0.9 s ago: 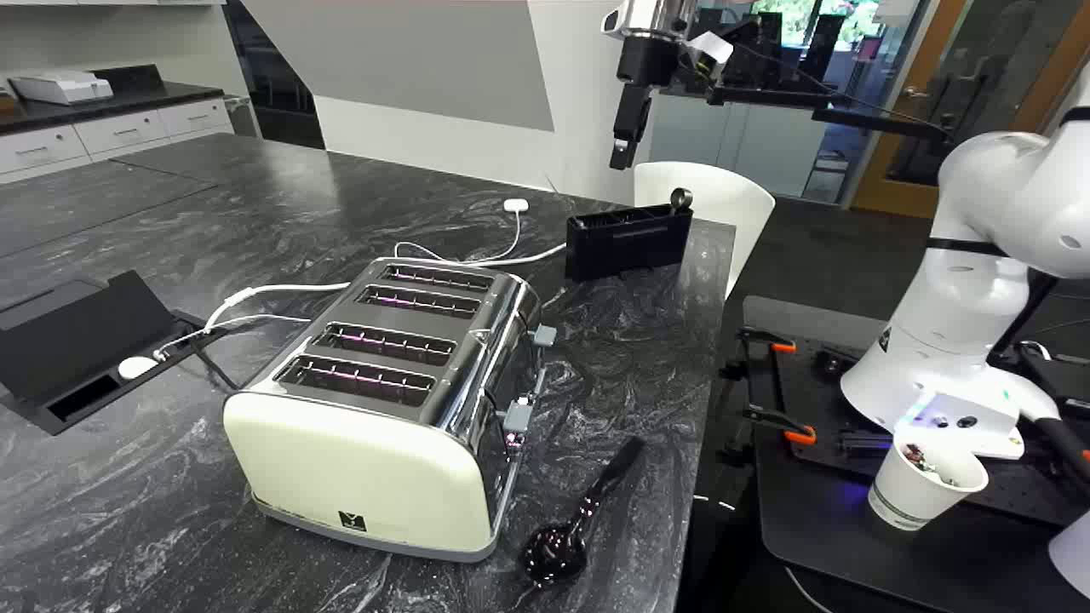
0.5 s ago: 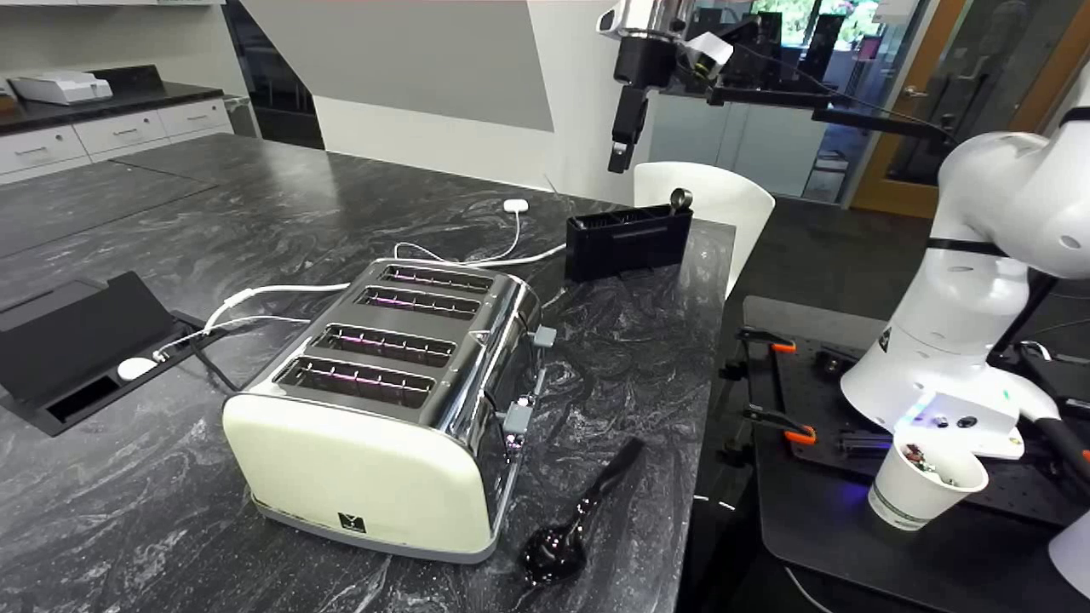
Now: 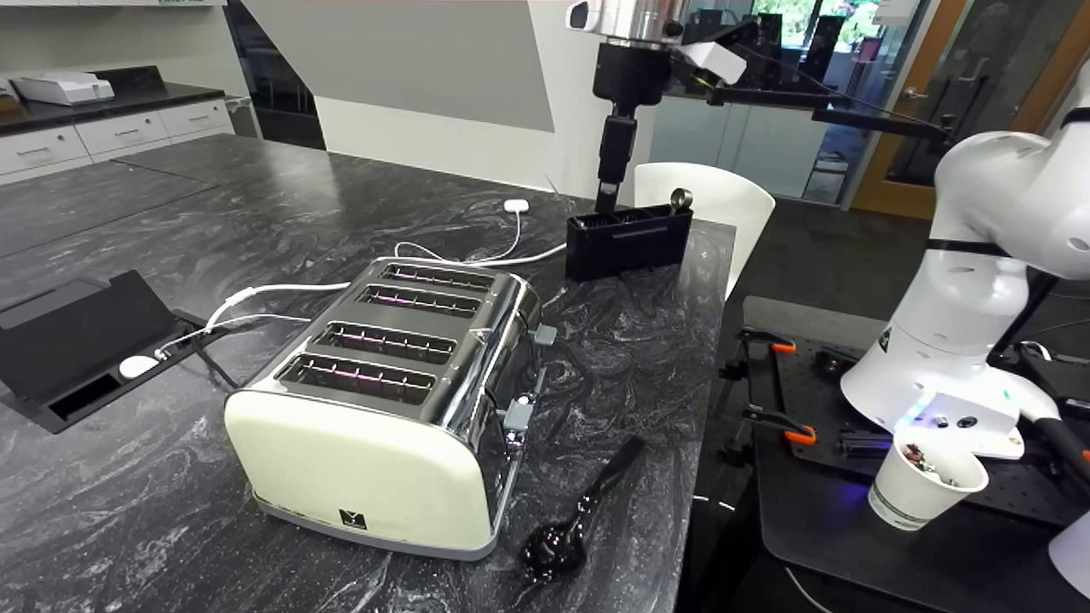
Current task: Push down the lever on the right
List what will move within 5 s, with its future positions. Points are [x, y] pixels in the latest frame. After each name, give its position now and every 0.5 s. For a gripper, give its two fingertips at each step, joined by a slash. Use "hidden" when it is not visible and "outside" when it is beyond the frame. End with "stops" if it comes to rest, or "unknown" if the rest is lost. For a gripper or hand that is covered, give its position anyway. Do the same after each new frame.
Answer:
gray toaster lever: [543, 335] [543, 335] [543, 335] [543, 335] [543, 335] [543, 336] [543, 342] [543, 354] [542, 366] stops
gripper: [606, 189]/[602, 211] [588, 245]/[583, 278] [581, 261]/[577, 294] [581, 292]/[579, 306] [549, 314]/[549, 315] [545, 325]/[545, 325] [547, 335]/[547, 335] [545, 354]/[545, 354] [545, 367]/[545, 367] [545, 367]/[545, 368] [541, 343]/[541, 343]

